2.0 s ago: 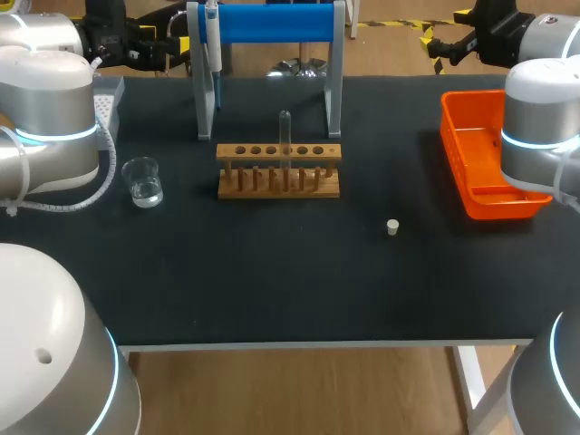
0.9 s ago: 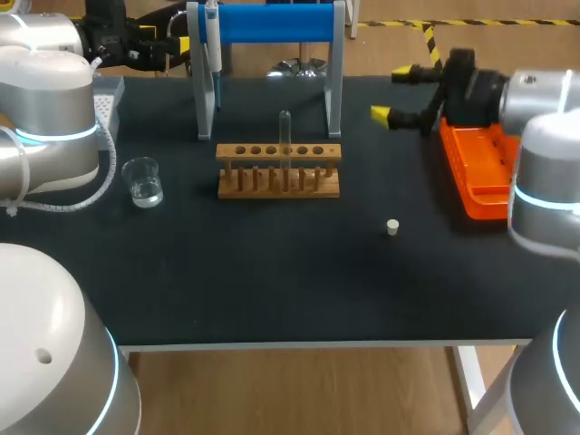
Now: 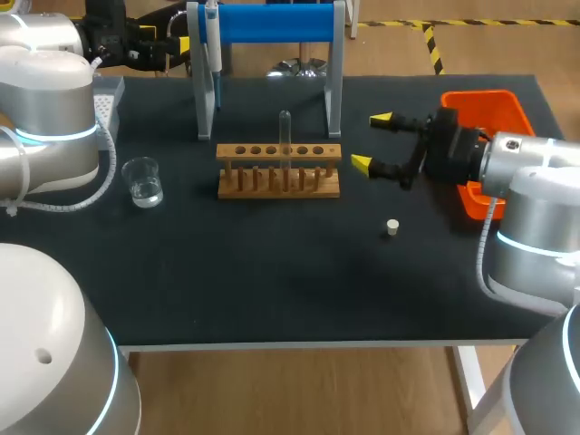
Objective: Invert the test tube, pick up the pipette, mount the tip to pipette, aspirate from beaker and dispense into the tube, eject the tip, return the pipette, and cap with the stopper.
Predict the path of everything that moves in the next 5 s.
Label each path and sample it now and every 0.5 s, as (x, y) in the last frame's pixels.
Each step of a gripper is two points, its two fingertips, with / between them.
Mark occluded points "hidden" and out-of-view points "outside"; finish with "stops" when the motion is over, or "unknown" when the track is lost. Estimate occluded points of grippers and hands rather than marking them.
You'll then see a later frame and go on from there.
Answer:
robot's left gripper: (157, 31)/(186, 40) (184, 54)/(211, 77) (208, 120)/(234, 152) (215, 138)/(241, 167) stops
robot's right gripper: (350, 157)/(366, 123) (350, 157)/(366, 123) (350, 157)/(366, 123) (350, 157)/(366, 123) (350, 157)/(366, 123) (334, 147)/(344, 113) (316, 141)/(315, 109) (299, 144)/(294, 113) (289, 146)/(283, 116) (278, 146)/(273, 118) (274, 142)/(271, 122)

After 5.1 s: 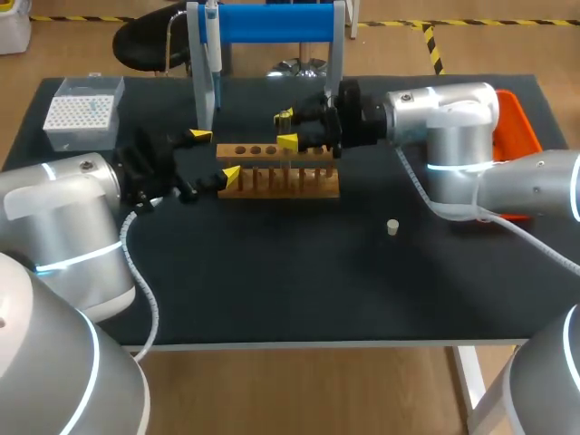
clear glass test tube: (285, 146) (285, 146) (285, 145) (287, 141) (288, 137) (288, 134) (287, 130) (291, 131) (300, 136) (304, 140) (307, 145)
robot's right gripper: (274, 141)/(271, 123) (273, 137)/(271, 130) (272, 136)/(271, 129) (274, 131)/(273, 124) (276, 125)/(275, 118) (275, 121)/(274, 114) (272, 117)/(272, 109) (276, 111)/(275, 103) (287, 117)/(287, 110) (294, 129)/(294, 121) (295, 130)/(294, 122)

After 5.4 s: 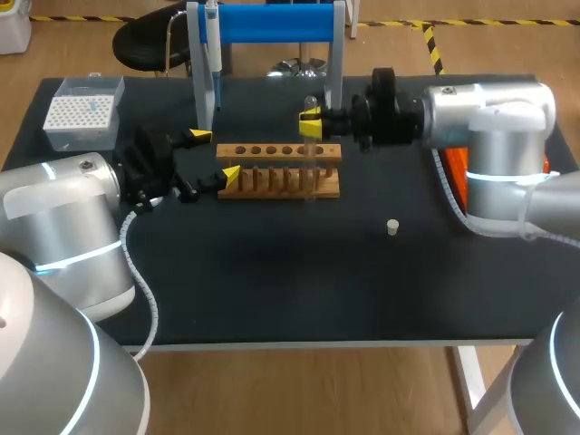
robot's left gripper: (213, 137)/(237, 167) (213, 137)/(237, 167) (213, 137)/(237, 167) (213, 137)/(237, 167) (213, 137)/(237, 167) (213, 137)/(237, 167) (213, 137)/(237, 167) (225, 124)/(247, 161) (222, 117)/(237, 161) (238, 111)/(249, 161) (242, 118)/(247, 162)

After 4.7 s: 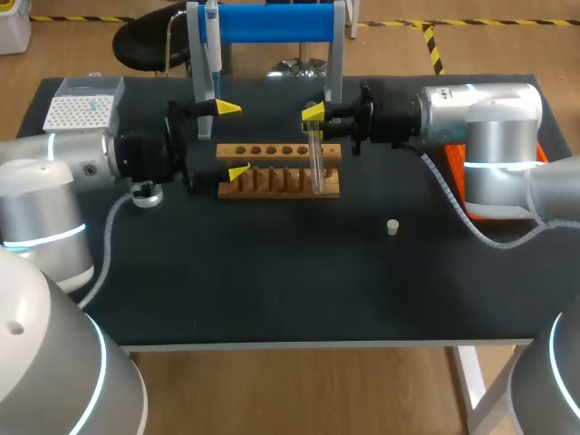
robot's left gripper: (241, 113)/(250, 163) (249, 125)/(252, 163) (274, 136)/(275, 171) (299, 144)/(297, 178) (315, 151)/(313, 174) (324, 156)/(322, 172) (328, 158)/(327, 174) (328, 159)/(327, 174) (329, 158)/(328, 174) (330, 162)/(329, 172) (329, 164)/(328, 171)

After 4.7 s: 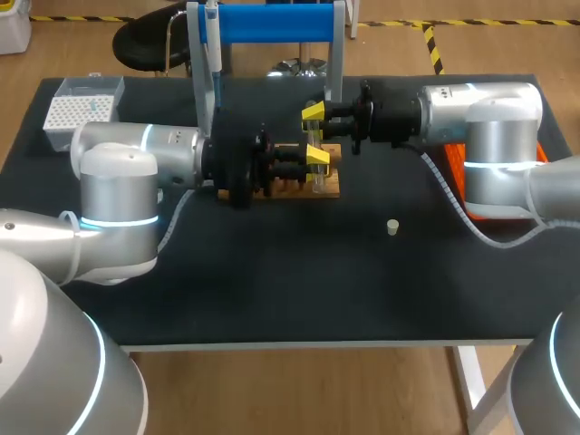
clear glass test tube: (314, 147) (314, 147) (314, 147) (314, 147) (314, 147) (310, 143) (305, 136) (295, 118) (291, 106) (287, 99) (286, 98)
robot's left gripper: (330, 163)/(329, 171) (329, 164)/(328, 171) (329, 164)/(328, 171) (329, 164)/(328, 171) (329, 164)/(328, 171) (327, 158)/(326, 167) (316, 128)/(316, 139) (309, 117)/(309, 129) (305, 81)/(306, 90) (299, 69)/(299, 77) (298, 70)/(298, 78)
robot's right gripper: (299, 116)/(299, 125) (300, 104)/(299, 137) (322, 108)/(322, 134) (359, 125)/(361, 128) (362, 141)/(366, 130) stops

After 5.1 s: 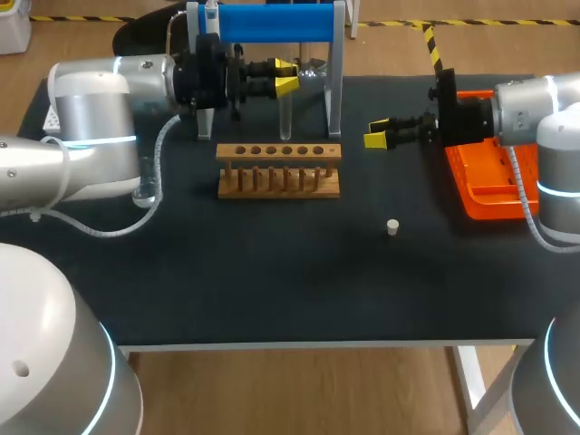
robot's left gripper: (298, 70)/(298, 78) (298, 70)/(298, 78) (298, 70)/(298, 78) (298, 70)/(298, 78) (298, 70)/(298, 78) (298, 70)/(298, 78) (297, 70)/(298, 78) (301, 71)/(302, 79) (302, 76)/(303, 83) (302, 79)/(303, 86) (299, 84)/(300, 90)
robot's right gripper: (362, 141)/(366, 130) (343, 157)/(353, 133) (323, 166)/(340, 140) (310, 172)/(329, 145) (306, 177)/(325, 149) stops

